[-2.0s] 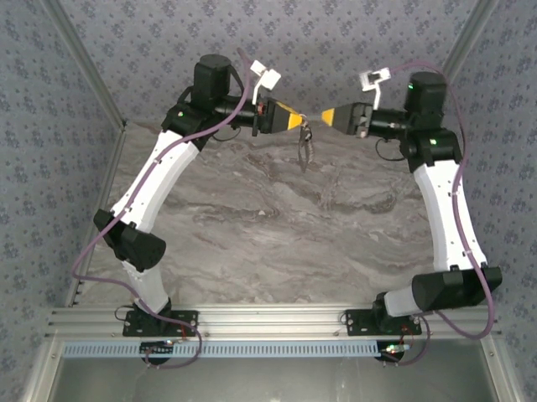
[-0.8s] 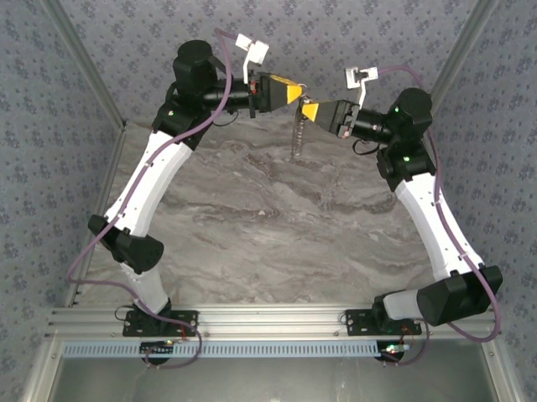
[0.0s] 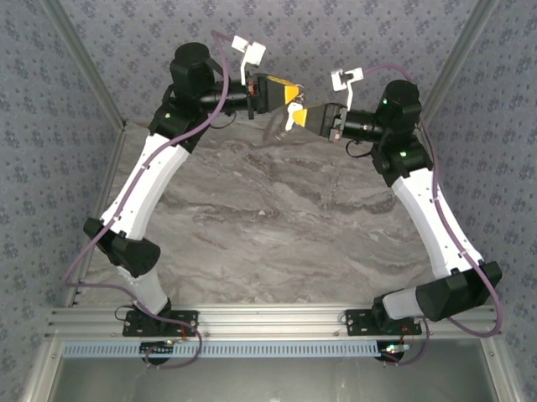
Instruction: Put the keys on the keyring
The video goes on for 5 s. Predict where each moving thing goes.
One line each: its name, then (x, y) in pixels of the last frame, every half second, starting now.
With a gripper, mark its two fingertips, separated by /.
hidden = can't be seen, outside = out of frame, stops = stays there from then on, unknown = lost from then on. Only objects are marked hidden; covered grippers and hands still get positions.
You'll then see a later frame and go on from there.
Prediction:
metal keyring plate with rings: (278, 123) (281, 122) (284, 121) (287, 120) (289, 121) (291, 122) (295, 125) (303, 136) (298, 156) (296, 160) (294, 163)
key with black tag: (294, 113) (295, 109) (297, 105) (298, 102) (297, 103) (297, 104) (299, 108) (306, 124) (307, 140) (307, 142) (308, 145)
robot's left gripper: (297, 90)/(297, 90) (297, 90)/(297, 90) (293, 86)/(293, 86) (293, 85)/(293, 85) (295, 87)/(295, 87) (295, 88)/(295, 88) (293, 87)/(295, 90) (274, 81)/(279, 88) (291, 110)/(293, 114) (298, 123)/(299, 127) (304, 129)/(305, 131)
robot's right gripper: (293, 116)/(293, 116) (295, 115)/(295, 115) (303, 119)/(305, 121) (327, 97)/(329, 97) (304, 87)/(306, 89) (301, 85)/(302, 86) (303, 87)/(303, 87) (314, 104)/(315, 103) (308, 125)/(308, 125) stops

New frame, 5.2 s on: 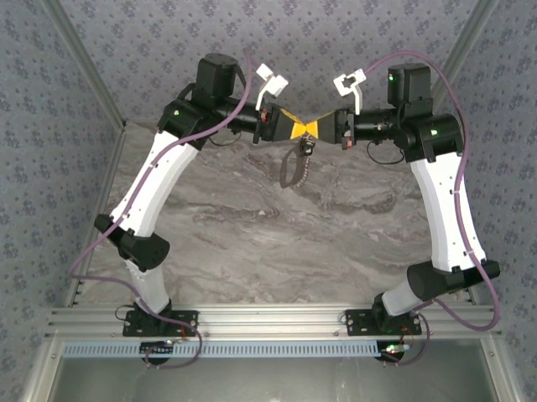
metal keyring plate with rings: (294, 164) (303, 155) (305, 150) (304, 147) (305, 146) (303, 131) (288, 131) (273, 130) (283, 127) (300, 123) (301, 126)
key with black tag: (308, 146) (312, 137) (313, 131) (311, 128) (310, 130) (307, 129) (301, 124) (294, 119) (299, 115) (307, 111) (308, 113)
robot's left gripper: (304, 130)/(304, 130) (306, 122)/(306, 122) (308, 112)/(308, 112) (309, 110)/(309, 110) (309, 108)/(309, 108) (309, 107)/(309, 107) (305, 104)/(305, 104) (303, 100)/(303, 100) (301, 95)/(301, 95) (301, 92)/(301, 92) (301, 89)/(301, 89)
robot's right gripper: (307, 129)/(308, 128) (331, 114)/(334, 113) (323, 120)/(325, 120) (312, 125)/(313, 124) (310, 130)/(310, 130) (303, 132)/(303, 131) (297, 128)/(297, 128) (290, 119)/(290, 119) (290, 116)/(290, 116) (300, 123)/(301, 125) (330, 113)/(330, 115)

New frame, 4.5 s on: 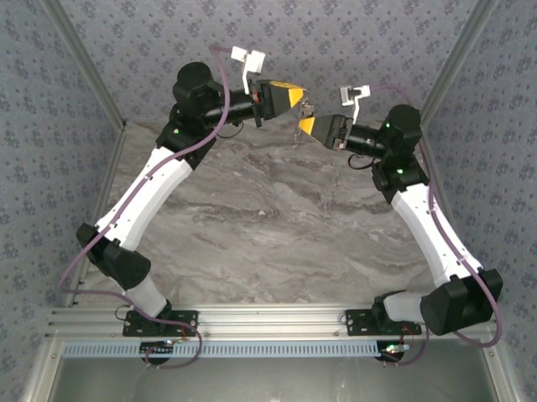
metal keyring plate with rings: (300, 123) (301, 126) (305, 125) (301, 126) (299, 131) (306, 146) (305, 153) (303, 152) (303, 150) (302, 146) (302, 144)
key with black tag: (307, 111) (308, 113) (308, 111) (307, 111) (307, 114) (311, 130) (311, 138) (310, 137) (310, 136) (311, 130) (310, 127)
robot's left gripper: (301, 92)/(301, 92) (301, 89)/(301, 89) (301, 89)/(301, 89) (301, 89)/(301, 89) (300, 87)/(302, 90) (290, 92)/(293, 98) (301, 114)/(303, 119) (305, 120)/(307, 124) (307, 120)/(307, 120) (308, 112)/(308, 112) (308, 109)/(308, 109)
robot's right gripper: (301, 123)/(301, 125) (330, 113)/(330, 115) (322, 92)/(323, 93) (307, 92)/(308, 92) (310, 94)/(310, 94) (314, 116)/(314, 116) (311, 123)/(311, 123) (311, 121)/(311, 121) (311, 120)/(312, 120) (327, 126)/(334, 125) (309, 140)/(321, 136)

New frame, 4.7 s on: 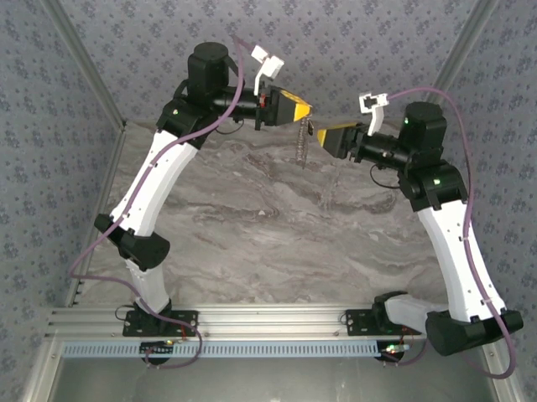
key with black tag: (310, 126) (310, 128) (315, 127) (319, 126) (322, 124) (322, 116) (323, 119) (324, 124) (322, 120) (321, 114) (320, 121)
robot's right gripper: (319, 134)/(329, 131) (308, 138)/(320, 132) (311, 133)/(314, 131) (317, 138)/(317, 138) (320, 135)/(320, 135) (318, 126)/(319, 126) (321, 132)/(321, 132) (322, 136)/(322, 136) (320, 132)/(320, 132) (318, 124)/(319, 124) (317, 132)/(317, 131)

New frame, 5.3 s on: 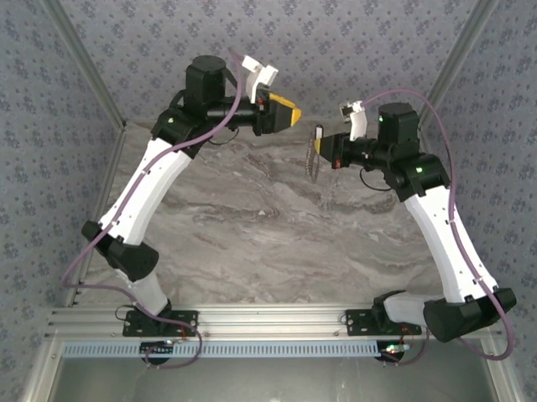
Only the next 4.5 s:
metal keyring plate with rings: (312, 159) (301, 169) (284, 163) (268, 189) (273, 202) stops
key with black tag: (319, 133) (306, 144) (288, 152) (264, 199) (260, 229) stops
robot's left gripper: (293, 108)/(299, 113) (258, 105)/(267, 108) (241, 113)/(251, 115) (234, 121)/(245, 122) (230, 134)/(246, 135) (187, 164)/(218, 166) (151, 195)/(181, 192) (154, 200)/(183, 198) (154, 193)/(181, 191) (154, 193)/(181, 191)
robot's right gripper: (317, 143)/(317, 143) (304, 153)/(305, 153) (286, 160)/(286, 160) (264, 203)/(265, 203) (260, 219)/(281, 220) (328, 176)/(357, 180) (382, 191)/(411, 202) (363, 196)/(392, 201) (360, 190)/(388, 193) (360, 190)/(389, 193)

